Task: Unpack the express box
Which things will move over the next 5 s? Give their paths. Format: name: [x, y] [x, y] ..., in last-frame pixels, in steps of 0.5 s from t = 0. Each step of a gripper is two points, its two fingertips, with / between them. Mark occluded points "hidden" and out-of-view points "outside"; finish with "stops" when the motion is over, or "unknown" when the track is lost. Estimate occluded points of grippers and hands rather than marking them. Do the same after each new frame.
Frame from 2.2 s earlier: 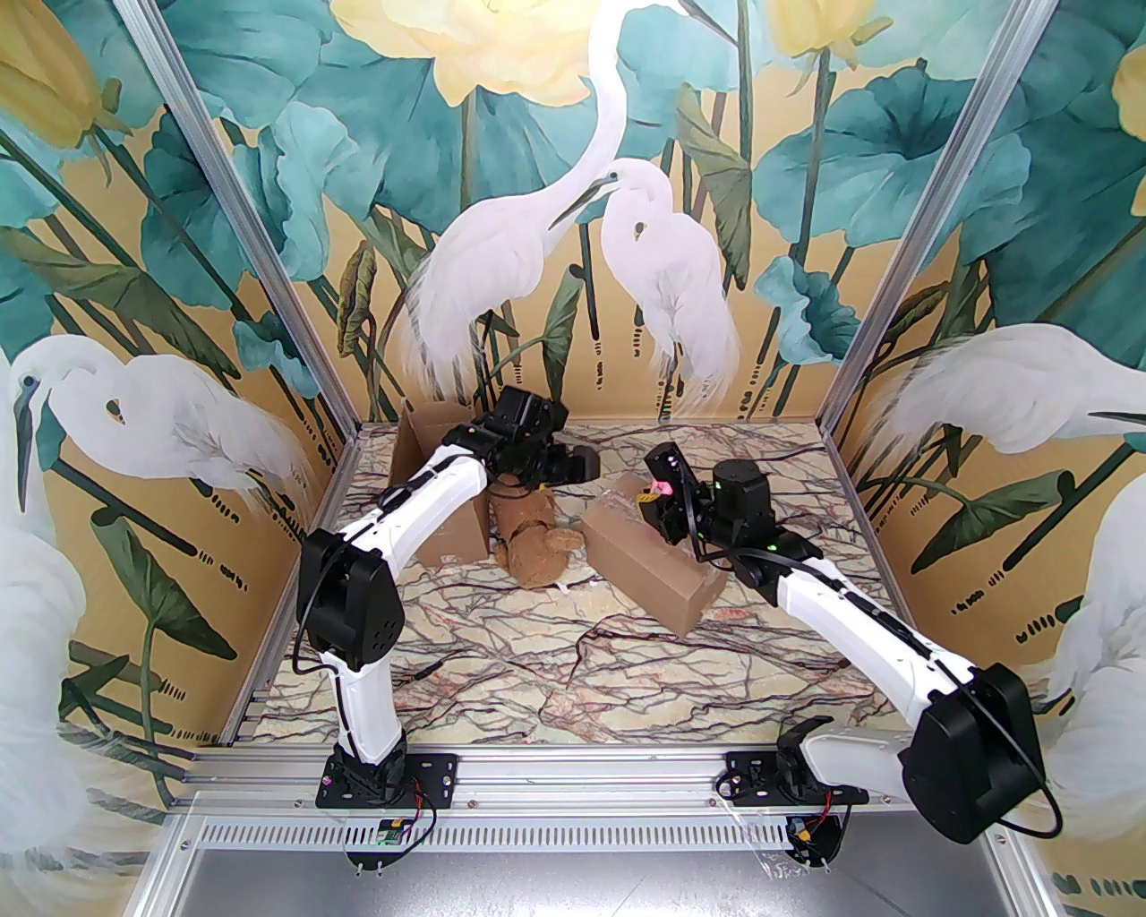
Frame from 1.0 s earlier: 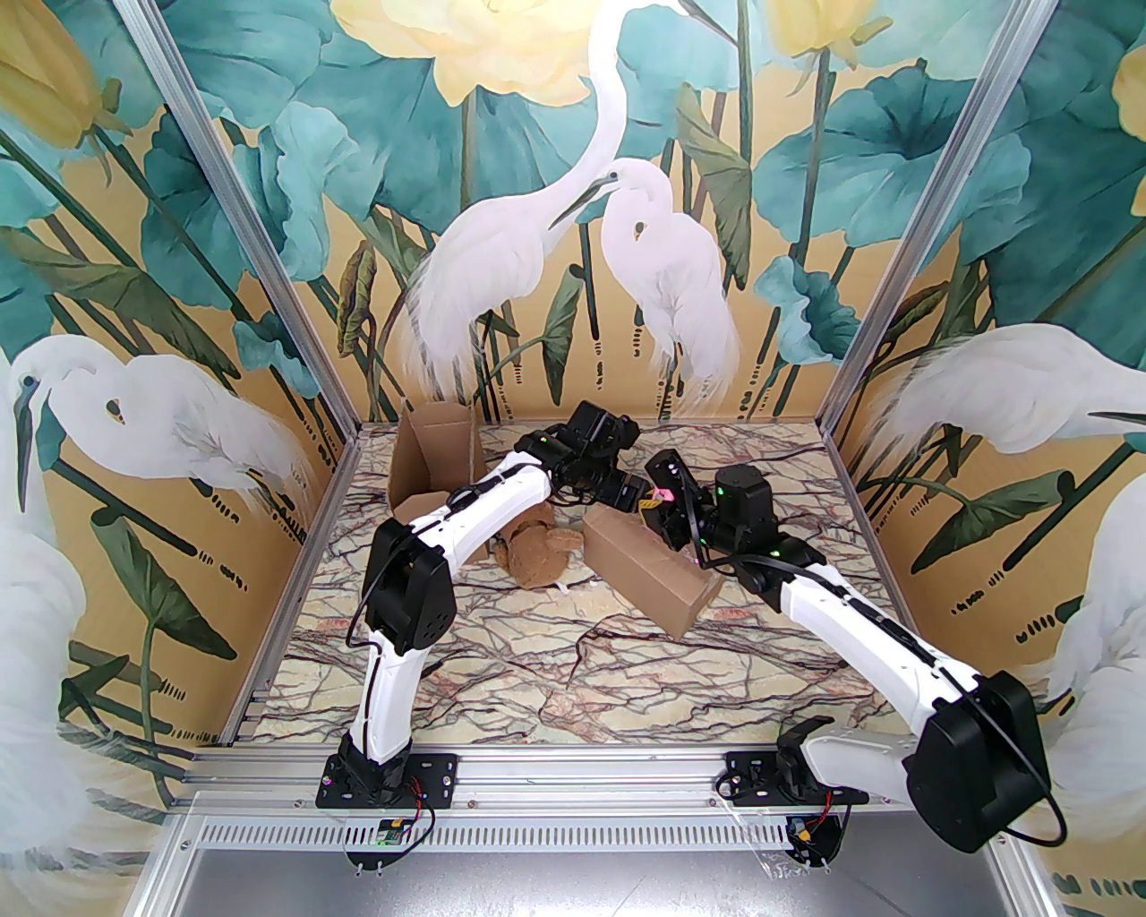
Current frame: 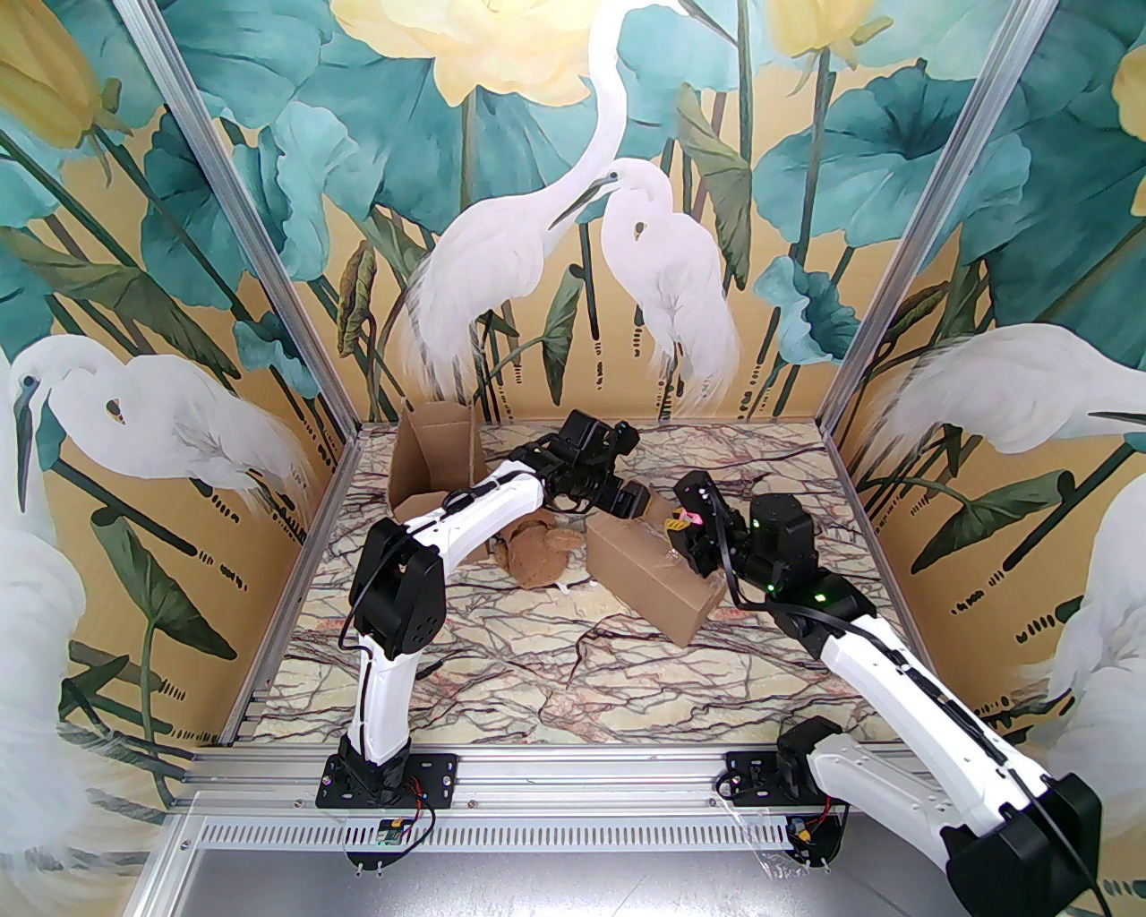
taped cardboard box: [654, 564] [654, 564] [654, 564] [654, 564] [655, 564] [645, 553] [624, 537] stops
pink box cutter: [688, 521] [693, 525] [697, 530] [703, 537] [714, 545] [709, 535] [683, 513] [674, 507] [673, 507] [677, 511] [687, 521]
left gripper: [641, 507]/[600, 475] [641, 507]/[600, 475] [641, 507]/[600, 475] [640, 507]/[599, 475] [638, 507]/[597, 475] [624, 497]/[583, 467] [592, 476]/[551, 445] [611, 471]/[569, 445] [627, 482]/[586, 454] [632, 491]/[591, 462] [632, 495]/[591, 465]
right gripper: [668, 527]/[679, 518] [673, 530]/[684, 521] [677, 534]/[688, 525] [683, 541]/[694, 532] [695, 550]/[706, 541] [692, 543]/[703, 534] [665, 522]/[676, 513] [656, 516]/[667, 507] [655, 516]/[666, 507] [660, 520]/[671, 511] [671, 530]/[682, 521]

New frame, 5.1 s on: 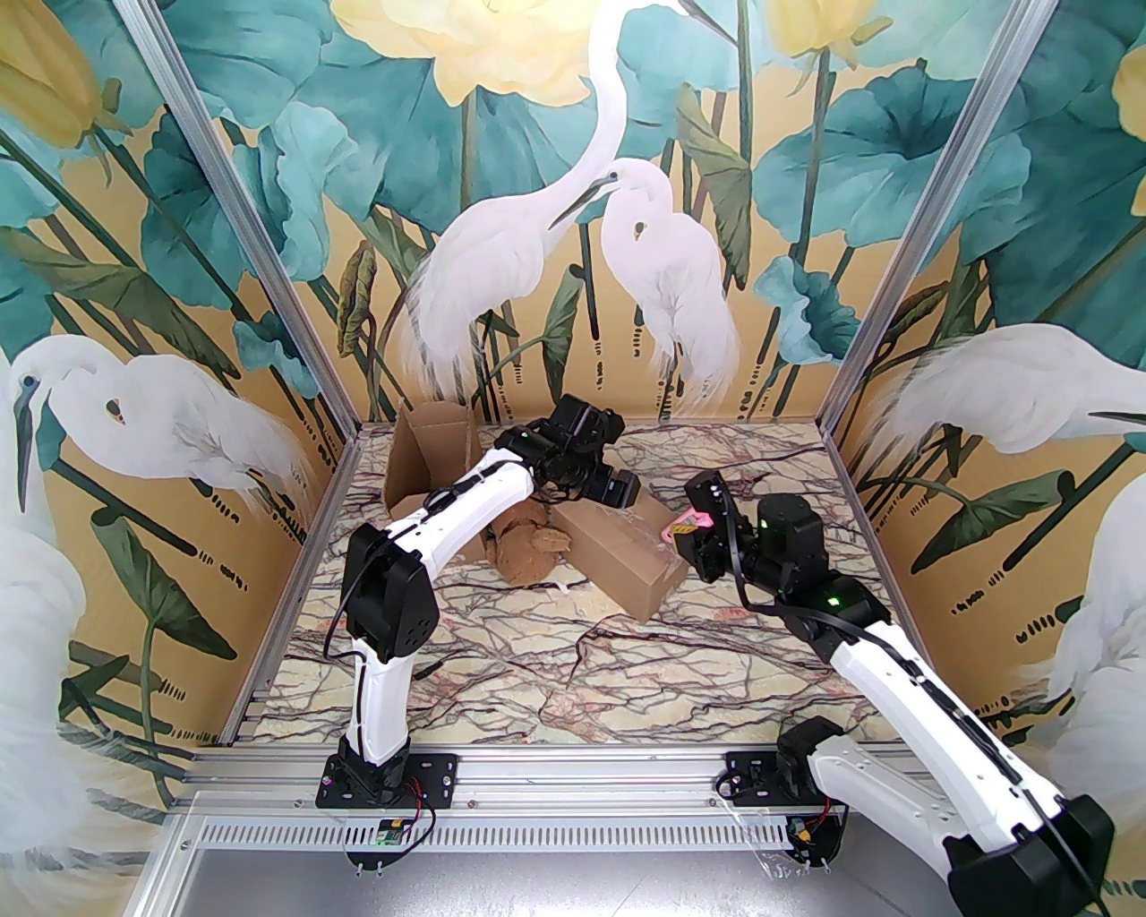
pink box cutter: [689, 523] [698, 528] [713, 527] [718, 529] [734, 541] [745, 547] [740, 509] [738, 480] [734, 463] [738, 449] [751, 440]
left gripper: [632, 496]/[591, 466] [632, 496]/[591, 466] [621, 489]/[580, 460] [622, 491]/[581, 461] [624, 493]/[583, 463] [625, 494]/[584, 464] [624, 498]/[583, 464] [640, 500]/[598, 461] [672, 501]/[627, 458] [690, 503]/[645, 458] [687, 508]/[646, 463]
right gripper: [673, 532]/[684, 523] [682, 536]/[693, 527] [697, 534]/[707, 525] [701, 537]/[712, 528] [716, 548]/[727, 539] [727, 553]/[738, 544] [722, 517]/[732, 508] [719, 490]/[729, 480] [715, 474]/[725, 463] [717, 460]/[726, 450] [728, 451]/[737, 442]

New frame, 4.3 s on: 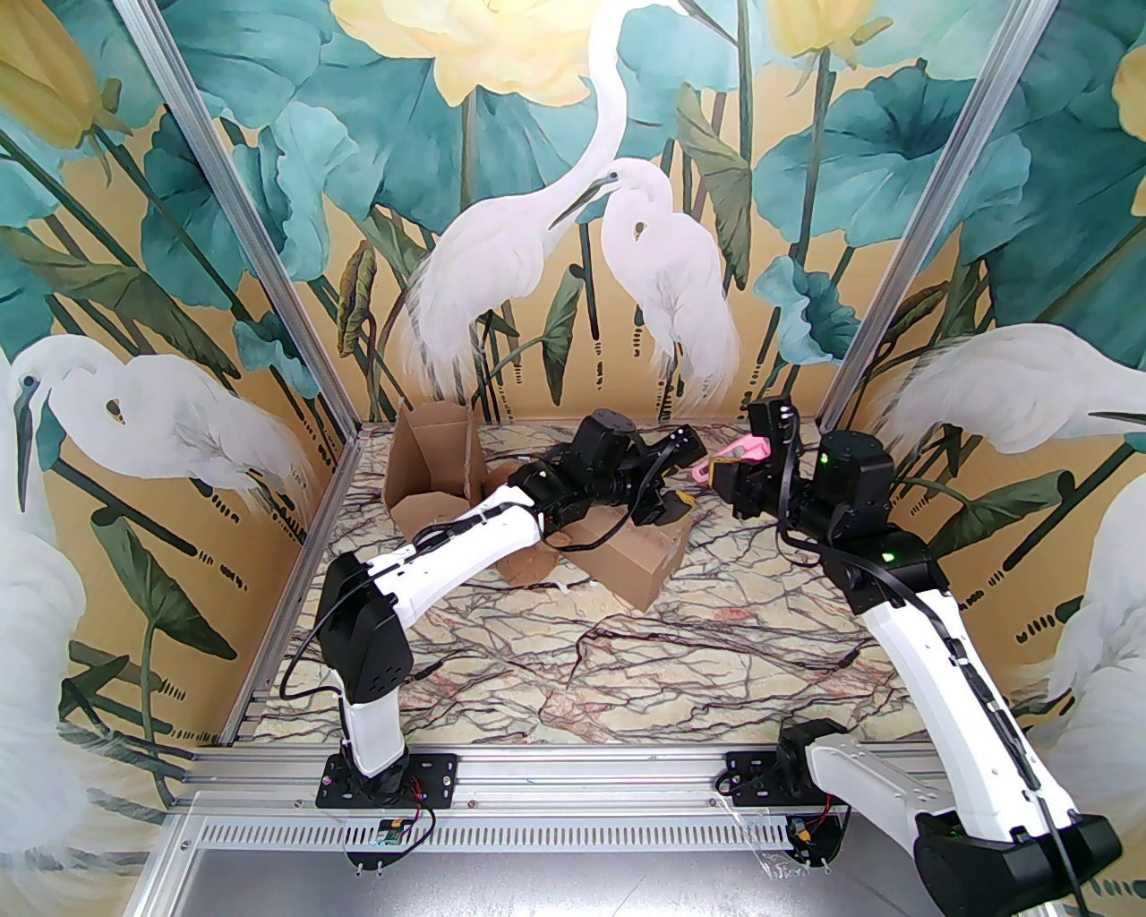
pink box cutter: [732, 453] [746, 443] [759, 434] [740, 450] [671, 478] [659, 485] [660, 487] [660, 489] [661, 492] [665, 499] [670, 506]
left gripper: [691, 502]/[645, 457] [688, 506]/[645, 461] [685, 510]/[646, 466] [641, 493]/[600, 451] [616, 491]/[575, 458] stops
right gripper: [713, 464]/[722, 453] [724, 455]/[733, 445] [735, 446]/[744, 437] [716, 458]/[727, 450] [657, 493]/[666, 482] [645, 500]/[655, 489] [646, 501]/[656, 490] [647, 502]/[657, 492] [649, 505]/[658, 494] [652, 512]/[661, 501] [658, 520]/[667, 509]

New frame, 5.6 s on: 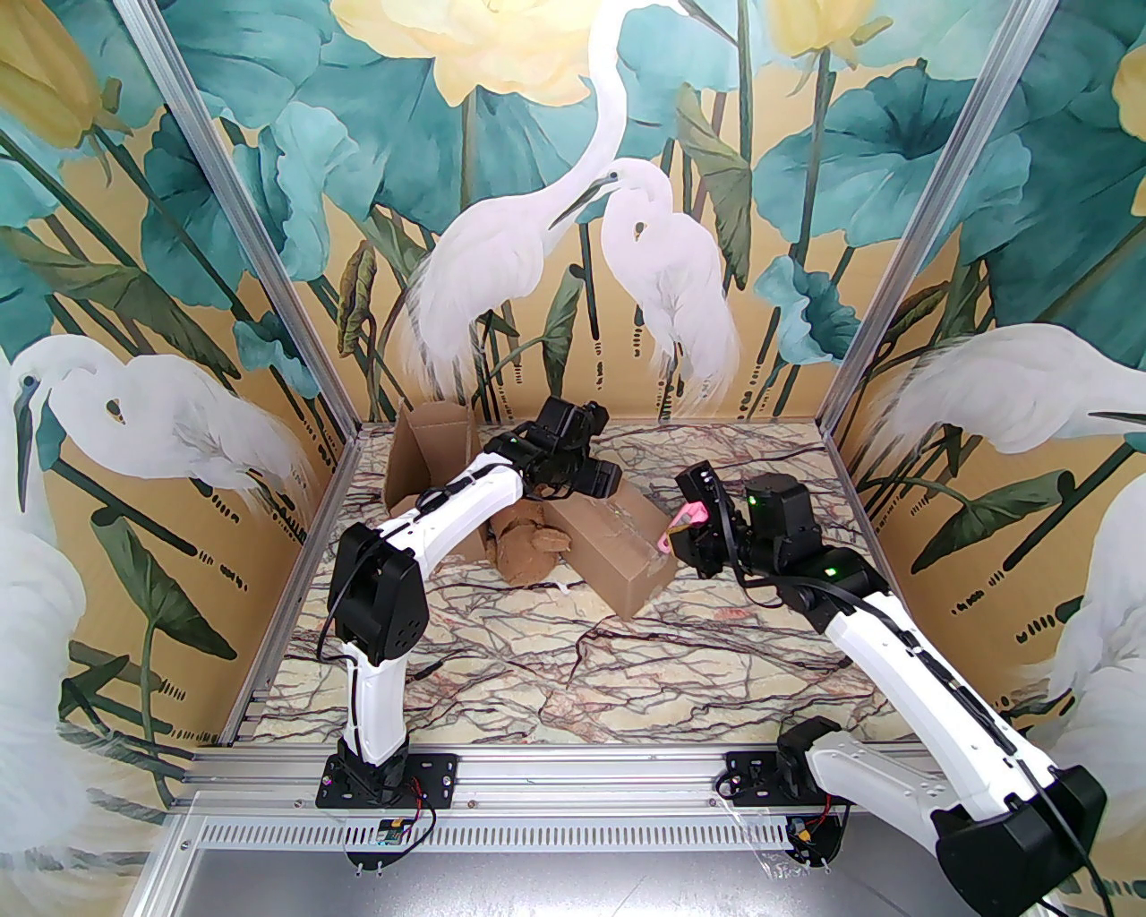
taped cardboard box: [611, 537] [606, 530] [617, 526] [620, 525] [620, 525] [620, 525] [620, 523] [620, 523] [620, 522] stops
pink box cutter: [684, 523] [711, 522] [718, 514] [732, 511] [750, 509] stops
left gripper: [614, 485]/[573, 455] [605, 476]/[563, 450] [619, 492]/[579, 460] [635, 527]/[615, 475] [650, 566]/[654, 491] [650, 568]/[655, 493] [652, 562]/[654, 489] stops
right gripper: [671, 536]/[680, 525] [697, 534]/[707, 525] [702, 522]/[714, 516] [715, 517]/[726, 508] [731, 514]/[740, 502] stops

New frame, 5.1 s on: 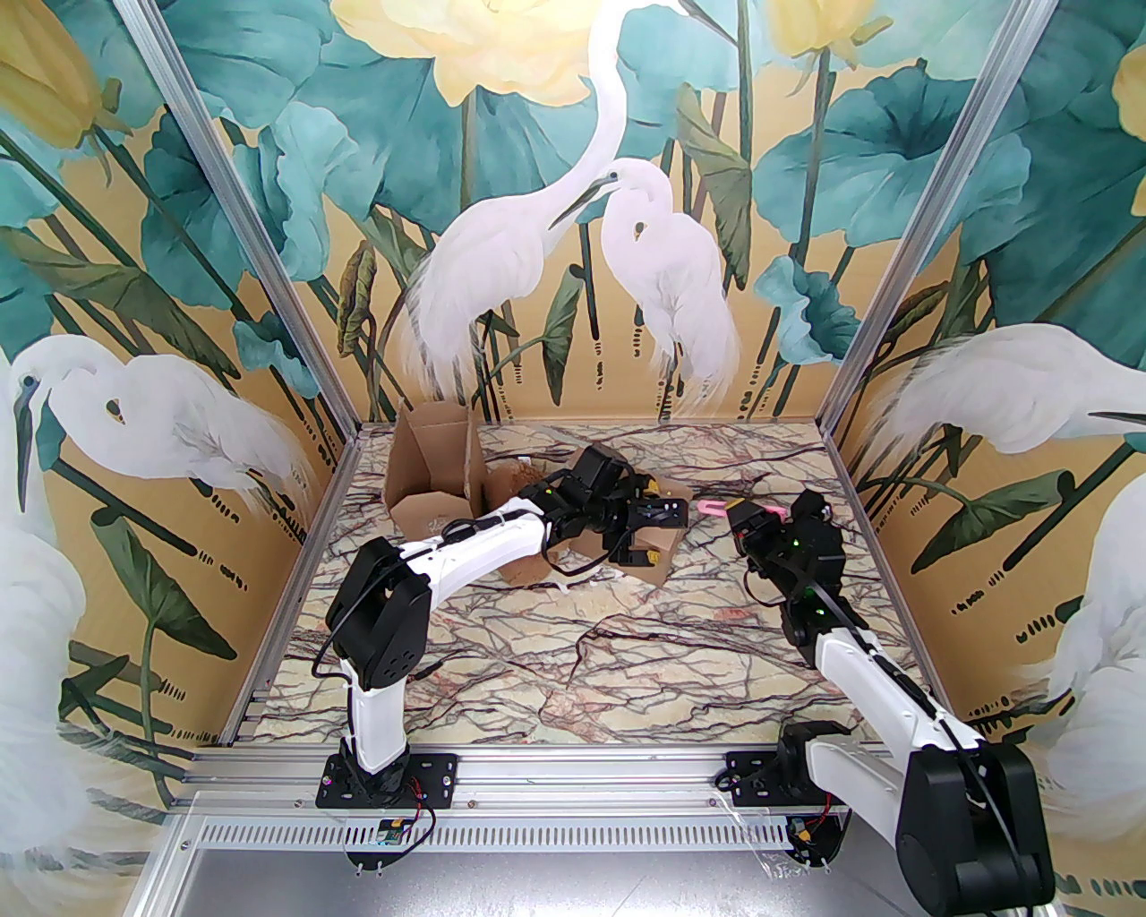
pink box cutter: [743, 510] [739, 512] [742, 510] [737, 510] [736, 509] [732, 510] [725, 514] [723, 516] [766, 521] [740, 555] [693, 552]
left gripper: [659, 557]/[657, 484] [654, 554]/[652, 481] [650, 556]/[649, 483] [653, 553]/[651, 480] [657, 550]/[653, 478] [661, 545]/[650, 475] [652, 545]/[641, 475] [657, 527]/[634, 466] [657, 530]/[634, 467] [664, 494]/[623, 453] [616, 451]/[577, 424]
right gripper: [729, 514]/[738, 502] [726, 515]/[735, 503] [730, 514]/[739, 501] [727, 514]/[736, 500] [725, 512]/[734, 500] [720, 514]/[729, 500] [713, 518]/[720, 503] [711, 519]/[718, 505] [754, 527]/[761, 512] [731, 561]/[738, 546] [688, 553]/[695, 541]

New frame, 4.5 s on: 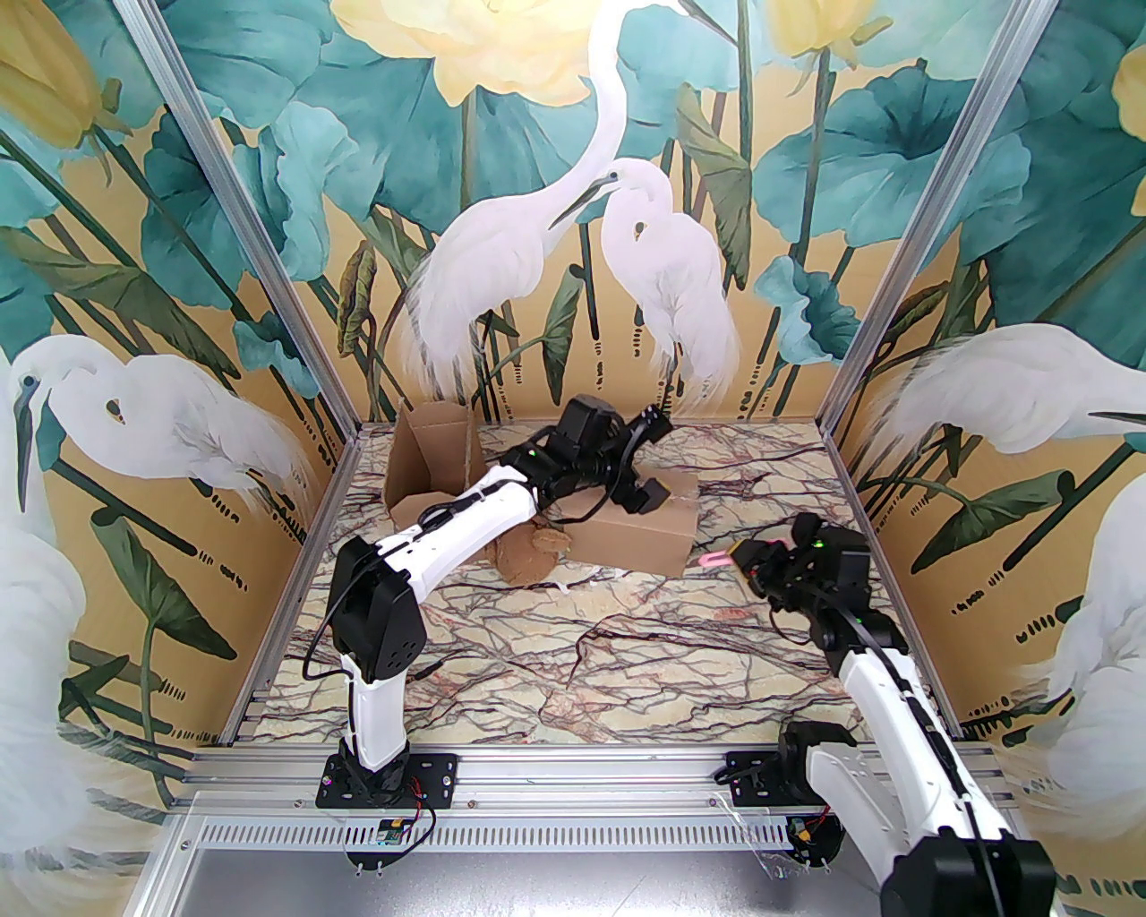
pink box cutter: [740, 555] [693, 552] [678, 512] [664, 472] [661, 441] [707, 443] [724, 484] [706, 536] [721, 519] [752, 514] [751, 513]
left gripper: [664, 494]/[623, 453] [616, 451]/[577, 424] [620, 481]/[582, 448] [625, 510]/[588, 471] [629, 533]/[593, 488] [631, 530]/[595, 485] [619, 504]/[580, 467] [592, 480]/[550, 454] [591, 511]/[555, 474] [615, 542]/[597, 481] [635, 559]/[633, 483]
right gripper: [731, 561]/[738, 546] [688, 553]/[695, 541] [672, 513]/[681, 504] [657, 473]/[667, 468] [653, 441]/[664, 439] [697, 442]/[709, 440] [715, 482]/[727, 480] [698, 535]/[708, 531] [708, 522]/[719, 515] [735, 522]/[745, 510] [734, 518]/[743, 505]

